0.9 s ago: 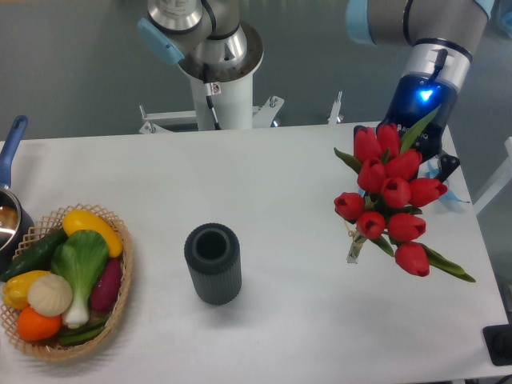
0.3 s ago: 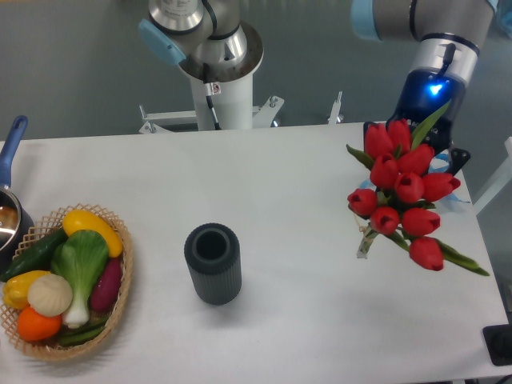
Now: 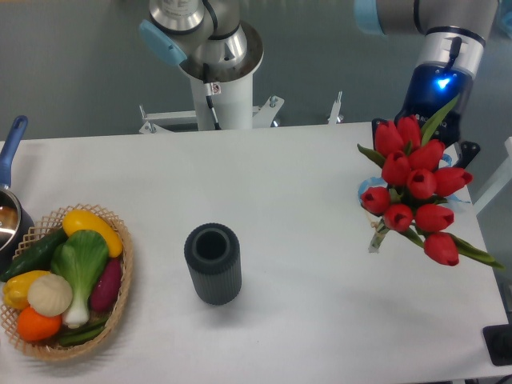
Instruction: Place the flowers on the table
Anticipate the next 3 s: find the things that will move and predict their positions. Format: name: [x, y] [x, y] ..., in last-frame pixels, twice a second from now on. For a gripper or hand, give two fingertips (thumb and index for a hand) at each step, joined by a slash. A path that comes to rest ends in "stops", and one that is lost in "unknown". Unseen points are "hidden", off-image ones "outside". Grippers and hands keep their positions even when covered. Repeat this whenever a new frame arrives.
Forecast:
red tulip bouquet: [418, 191] [414, 202] [376, 242] [357, 253] [338, 264] [332, 268] [332, 268]
dark gray ribbed vase: [213, 263] [213, 263] [205, 277] stops
human hand: outside [178, 298]/[244, 266] [182, 298]/[235, 276] outside outside outside outside
gripper: [417, 207]/[385, 197] [426, 209]/[395, 203] [404, 231]/[380, 223] [388, 260]/[369, 249] [379, 280]/[358, 266] [396, 284]/[356, 259] [451, 241]/[410, 215]

